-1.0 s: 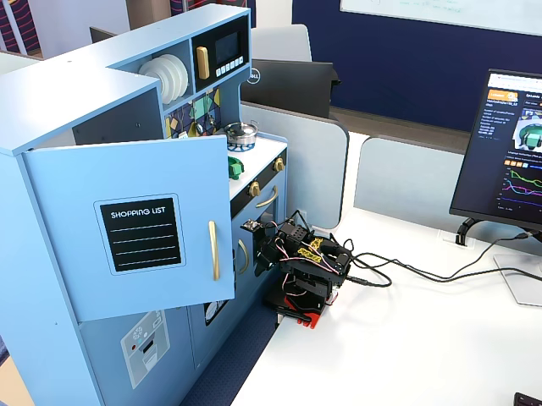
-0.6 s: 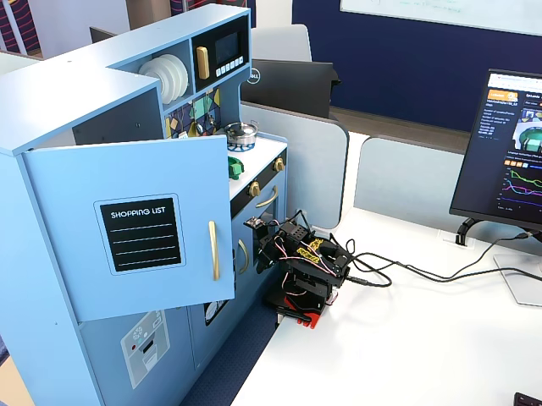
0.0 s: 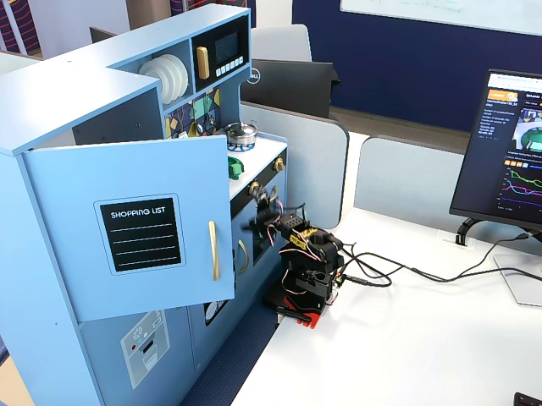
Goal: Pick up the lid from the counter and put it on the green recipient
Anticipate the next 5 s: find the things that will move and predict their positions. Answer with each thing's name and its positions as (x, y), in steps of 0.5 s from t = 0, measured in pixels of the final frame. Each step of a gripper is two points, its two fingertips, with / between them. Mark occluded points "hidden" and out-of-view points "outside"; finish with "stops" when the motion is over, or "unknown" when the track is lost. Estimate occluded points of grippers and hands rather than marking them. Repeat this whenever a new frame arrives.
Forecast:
green lid: (224, 166) (224, 166) (224, 166) (224, 166) (224, 166) (224, 165) (219, 141) (205, 127) hidden hidden hidden
black robot gripper: (241, 228)/(244, 226) (235, 192)/(238, 190) (231, 176)/(235, 173) (226, 173)/(236, 167) (223, 173)/(237, 165) (229, 170)/(235, 166) (226, 150)/(232, 146) (215, 134)/(221, 130) (211, 142)/(216, 138) (206, 149)/(211, 146) (202, 157)/(207, 154)

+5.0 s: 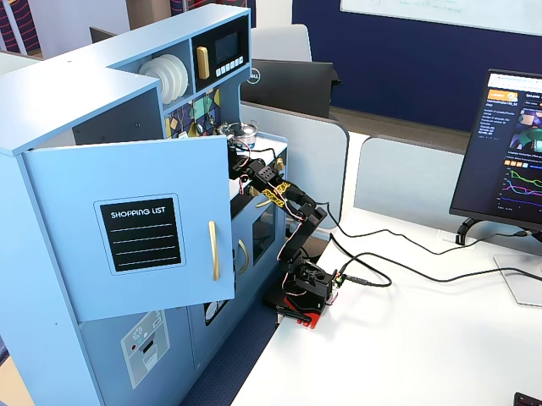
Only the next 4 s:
black robot gripper: (202, 157)/(207, 154) (200, 159)/(205, 155) (199, 160)/(209, 154) (204, 165)/(215, 158) (222, 194)/(228, 190) (241, 241)/(244, 239) (252, 274)/(254, 272) stops

